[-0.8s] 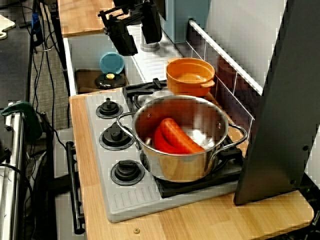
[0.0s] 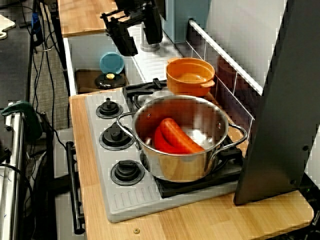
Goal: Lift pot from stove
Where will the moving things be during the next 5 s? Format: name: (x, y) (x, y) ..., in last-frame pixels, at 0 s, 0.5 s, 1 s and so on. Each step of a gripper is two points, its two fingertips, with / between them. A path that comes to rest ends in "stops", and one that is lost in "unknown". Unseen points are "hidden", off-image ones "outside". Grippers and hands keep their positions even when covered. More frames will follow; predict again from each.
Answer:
small orange pot: (190, 76) (190, 76) (190, 76) (190, 76) (190, 76) (190, 76) (190, 76) (189, 75) (188, 74) (190, 72) (188, 59)
black robot gripper: (130, 55)/(155, 43) (149, 54)/(171, 42) (171, 64)/(190, 50) (168, 77)/(189, 63) (165, 86)/(188, 72) (164, 89)/(185, 73) (164, 90)/(183, 75) (168, 91)/(180, 78) (171, 91)/(178, 82) (172, 89)/(179, 79) (168, 75)/(176, 66)

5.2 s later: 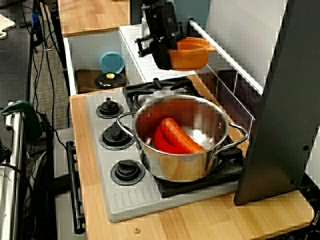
small orange pot: (186, 53) (184, 40) (183, 31) hidden hidden hidden hidden hidden hidden hidden hidden
black robot gripper: (166, 68)/(174, 59) (161, 54)/(170, 46) (159, 45)/(169, 37) outside outside outside outside outside outside outside outside

